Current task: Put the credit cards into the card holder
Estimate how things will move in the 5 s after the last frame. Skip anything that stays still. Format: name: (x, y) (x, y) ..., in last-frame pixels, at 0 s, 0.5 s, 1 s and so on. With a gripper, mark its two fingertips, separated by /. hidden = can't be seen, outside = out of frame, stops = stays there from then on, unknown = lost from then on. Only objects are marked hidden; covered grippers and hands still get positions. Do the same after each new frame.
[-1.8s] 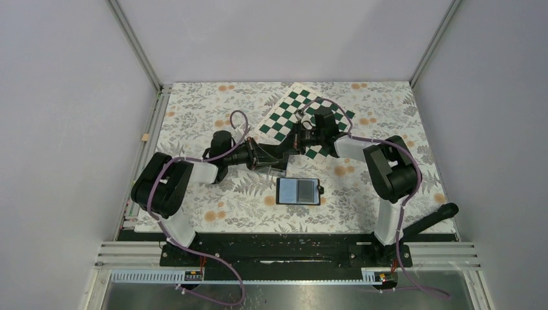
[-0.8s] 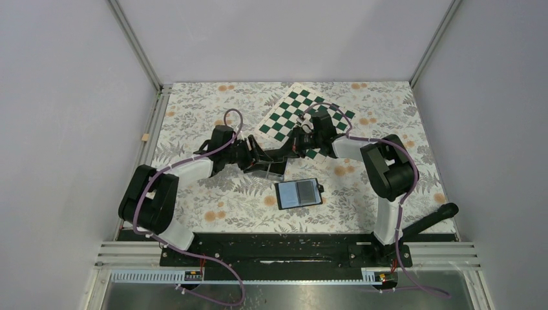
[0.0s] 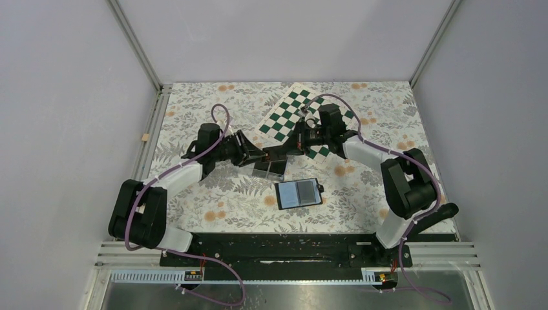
black credit card: (275, 153) (276, 149) (277, 153) (273, 150) (270, 147) (271, 151) (284, 151) (290, 157) (290, 153) (289, 137) (290, 131)
robot's left gripper: (261, 158)/(265, 154) (266, 148)/(266, 148) (264, 153)/(264, 152) (260, 149)/(260, 149) (259, 149)/(259, 149) (260, 149)/(260, 149) (258, 156)/(258, 156) (260, 159)/(262, 158) (250, 151)/(260, 146) (275, 147)/(280, 141) (288, 133)/(289, 131)
robot's right gripper: (277, 152)/(277, 152) (281, 148)/(281, 148) (282, 152)/(282, 152) (285, 149)/(287, 150) (282, 144)/(283, 145) (277, 148)/(278, 149) (288, 151)/(288, 151) (295, 156)/(295, 156) (296, 154)/(296, 154) (295, 136)/(295, 136) (297, 133)/(297, 133)

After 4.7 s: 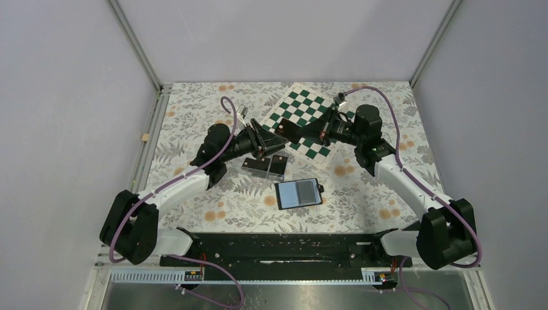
black credit card: (289, 131) (290, 131) (292, 133) (292, 146) (291, 159) (294, 169) (300, 176) (305, 183) stops
robot's left gripper: (284, 144)/(287, 139) (290, 130)/(290, 129) (288, 132)/(288, 132) (289, 157)/(289, 157) (290, 159)/(291, 159) (286, 161)/(290, 161) (275, 189)/(279, 188) (280, 202)/(283, 201) (284, 199)/(285, 199) stops
robot's right gripper: (295, 131)/(295, 131) (298, 133)/(298, 133) (300, 146)/(309, 151) (298, 159)/(301, 161) (293, 160)/(293, 160) (291, 160)/(291, 160) (304, 173)/(304, 173) (307, 183)/(307, 183) stops

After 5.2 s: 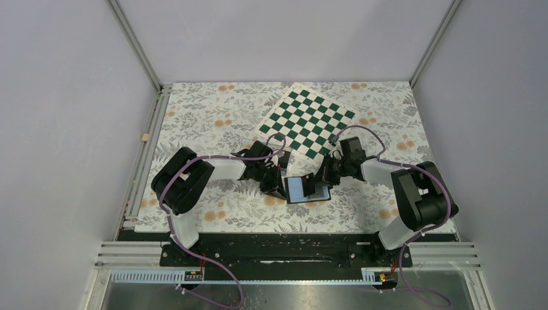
black credit card: (308, 184) (308, 187) (307, 188) (305, 189) (302, 190) stops
robot's left gripper: (286, 197)/(286, 197) (286, 197)/(287, 197) (286, 197)/(287, 197) (286, 197)/(287, 197) (286, 196)/(287, 196) (283, 194)/(287, 194) (284, 189)/(291, 188) (285, 191)/(292, 189) (281, 187)/(290, 185) (286, 189)/(294, 186) (293, 187)/(299, 184)
robot's right gripper: (311, 183)/(311, 183) (310, 186)/(310, 186) (307, 187)/(307, 187) (305, 190)/(307, 191) (299, 191)/(306, 193) (293, 189)/(307, 194) (299, 191)/(306, 193) (291, 189)/(303, 193) (294, 185)/(310, 189) (306, 196)/(308, 196) (306, 197)/(306, 197)

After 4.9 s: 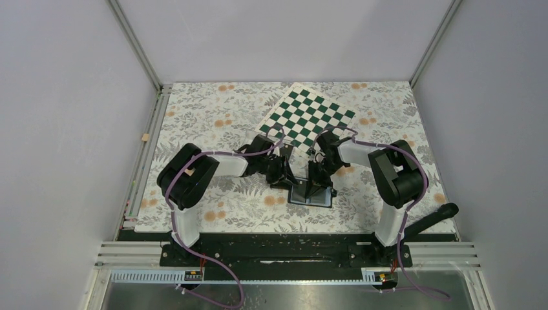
black card holder wallet: (311, 193) (302, 194) (293, 195) (287, 197) (289, 199) (288, 200) (289, 203) stops
black credit card: (300, 191) (291, 191) (283, 190) (277, 190) hidden hidden hidden hidden hidden hidden hidden
robot's left gripper: (292, 188)/(298, 184) (298, 186)/(299, 186) (286, 181)/(287, 181) (280, 185)/(281, 185) (285, 188)/(286, 189) (274, 185)/(275, 186) (283, 190)/(290, 191) (292, 198)/(303, 199) (293, 205)/(297, 206) (292, 206)/(296, 207) (305, 202)/(309, 202)
robot's right gripper: (306, 197)/(306, 197) (303, 196)/(304, 197) (304, 193)/(307, 193) (305, 198)/(308, 198) (303, 198)/(309, 199) (304, 202)/(309, 203) (305, 206)/(307, 206) (308, 208)/(308, 208) (307, 199)/(307, 199) (303, 200)/(303, 200) (303, 201)/(303, 201)

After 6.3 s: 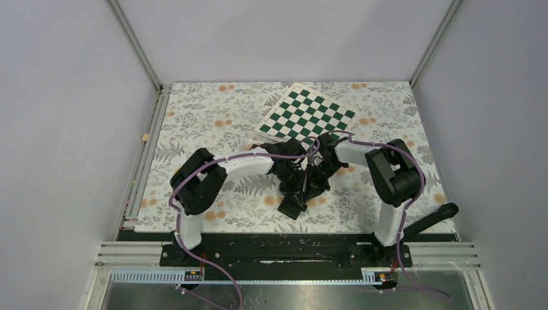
robot's left gripper: (301, 204)/(302, 204) (297, 202)/(297, 202) (295, 200)/(296, 200) (294, 199)/(295, 199) (294, 192)/(301, 193) (293, 195)/(298, 196) stops

